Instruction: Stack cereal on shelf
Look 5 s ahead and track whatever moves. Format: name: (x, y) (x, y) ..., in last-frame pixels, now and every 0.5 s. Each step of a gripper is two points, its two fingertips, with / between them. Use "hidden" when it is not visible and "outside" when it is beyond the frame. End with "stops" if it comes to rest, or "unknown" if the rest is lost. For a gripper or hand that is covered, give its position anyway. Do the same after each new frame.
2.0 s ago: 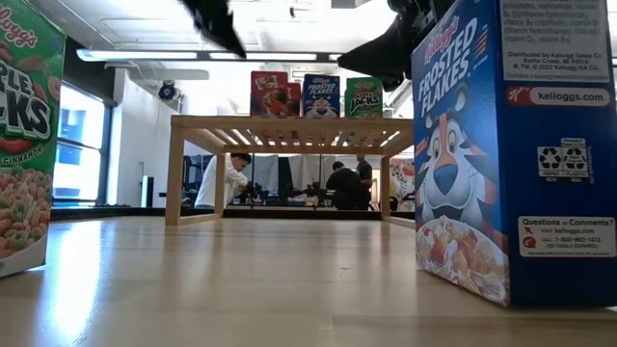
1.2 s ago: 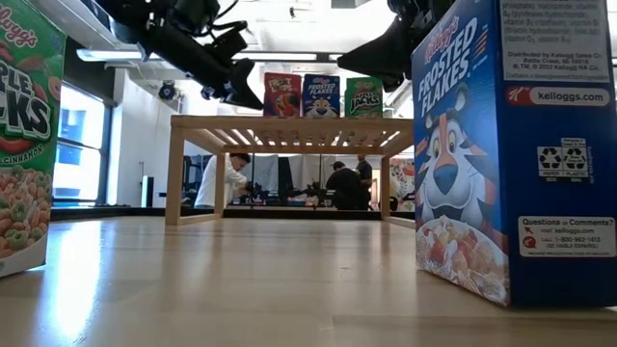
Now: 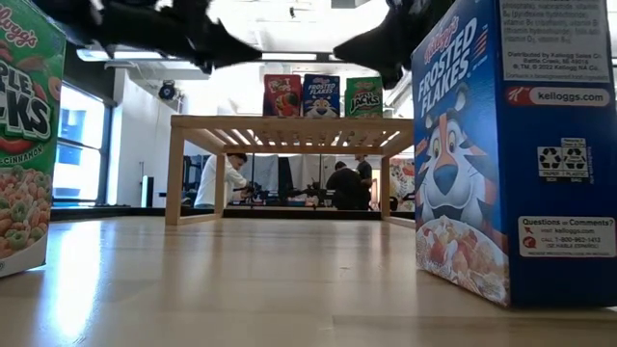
blue Frosted Flakes box: (514, 147) (514, 147) (514, 147) (514, 147) (514, 147) (514, 147) (516, 146) (525, 142) (450, 101) (320, 34) (331, 81)
robot's left gripper: (262, 55)/(262, 55) (244, 29)/(244, 29) (206, 35)/(206, 35) (184, 39)/(184, 39) (191, 44)/(191, 44) (190, 46)/(190, 46) (192, 46)/(192, 46) (189, 53)/(189, 53) (189, 46)/(188, 46) (199, 33)/(199, 33) (212, 52)/(212, 52)
robot's right gripper: (333, 67)/(333, 68) (324, 54)/(327, 71) (278, 30)/(279, 62) (292, 18)/(292, 23) outside outside/(508, 60) (412, 68)/(503, 125) (466, 116)/(531, 149) (392, 28)/(417, 59) (324, 29)/(327, 40) (334, 78)/(333, 81)

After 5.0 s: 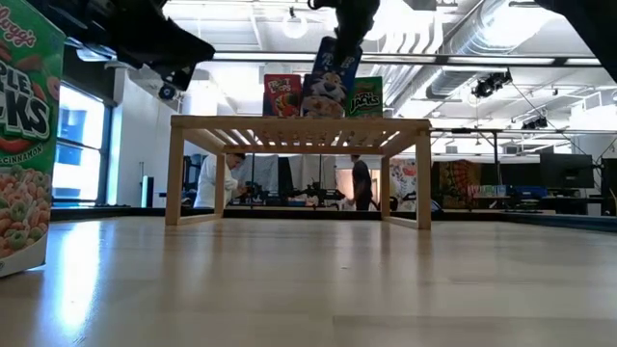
robot's left gripper: (212, 52)/(212, 52) (207, 49)/(207, 49) (207, 49)/(207, 49) (207, 46)/(207, 46) (210, 45)/(210, 45) (213, 47)/(213, 47) (215, 43)/(215, 43) (215, 42)/(215, 42) (215, 43)/(215, 43) (215, 42)/(215, 42) (203, 24)/(203, 24)
robot's right gripper: (334, 78)/(333, 81) (330, 87)/(329, 87) (323, 75)/(322, 71) (358, 79)/(357, 79) (358, 105)/(358, 105) (343, 113)/(343, 113) (332, 109)/(332, 109) (342, 109)/(342, 109) (334, 122)/(334, 122) (320, 106)/(320, 106) (329, 82)/(329, 82)

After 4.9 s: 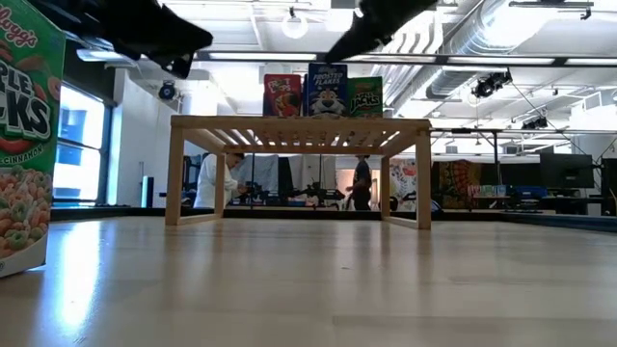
green Apple Jacks box: (12, 139) (12, 139) (12, 139) (13, 139) (17, 139) (15, 133) (69, 127) (83, 140) (80, 140) (83, 147) (86, 156)
robot's left gripper: (210, 38)/(210, 38) outside outside (61, 10)/outside (69, 33)/outside (70, 41)/outside (102, 45)/(42, 24) (120, 34)/(71, 8) (123, 37)/(82, 15) (116, 28)/(71, 2) (125, 21)/outside
robot's right gripper: (324, 77)/(324, 77) (351, 62)/(351, 62) (355, 67)/(355, 67) (357, 72)/(357, 72) (357, 72)/(357, 72) (356, 68)/(356, 68) (362, 51)/(362, 54) outside/(282, 58) outside/(184, 91) (108, 21)/(180, 113) (80, 62)/(158, 156)

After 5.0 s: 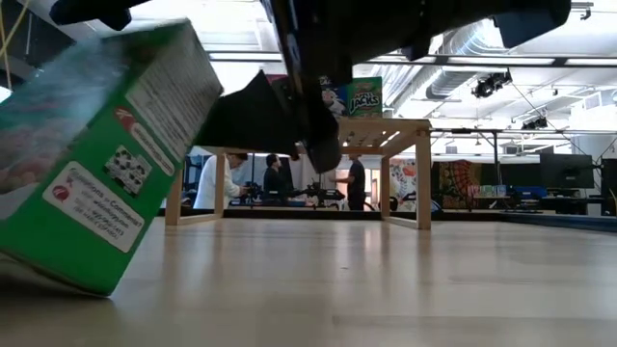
green Apple Jacks box: (87, 157) (74, 145) (162, 91) (256, 33) (309, 26) (346, 39) (378, 52) (373, 73) (371, 88) (373, 93) (373, 93)
robot's left gripper: (125, 21)/outside outside outside outside outside (222, 6)/(222, 6) (232, 22)/(232, 22) (232, 24)/(232, 24) (232, 24)/(232, 24) (233, 23)/(232, 23) (236, 28)/(236, 28)
robot's right gripper: (82, 63)/(160, 158) (105, 84)/(140, 124) outside/(119, 25) outside/(241, 4) outside outside (374, 47)/(373, 52) (371, 71)/(370, 76) (369, 87)/(369, 90) (369, 85)/(372, 90) (403, 67)/(406, 71)

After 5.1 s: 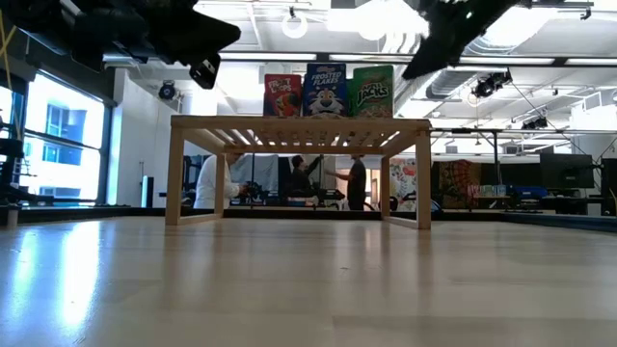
robot's left gripper: (238, 32)/(238, 32) (238, 33)/(238, 33) (239, 47)/(239, 47) (233, 56)/(233, 56) (110, 36)/(94, 11) outside outside outside outside outside outside
robot's right gripper: (400, 87)/(403, 88) (383, 111)/(384, 111) (393, 94)/(393, 94) (399, 52)/(399, 52) (404, 44)/(404, 44) stops

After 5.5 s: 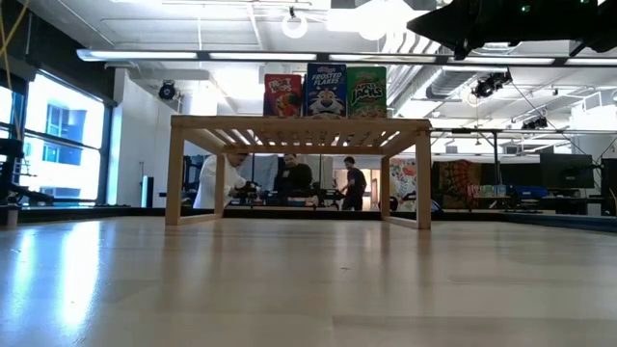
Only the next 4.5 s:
red Froot Loops box: hidden hidden hidden hidden (0, 92) (58, 90) (155, 88) (252, 86) (276, 88) (282, 91)
robot's left gripper: outside outside outside outside outside (148, 11)/outside (246, 28)/(242, 23) (270, 67)/(268, 68) (272, 65)/(269, 66) (278, 37)/(277, 38)

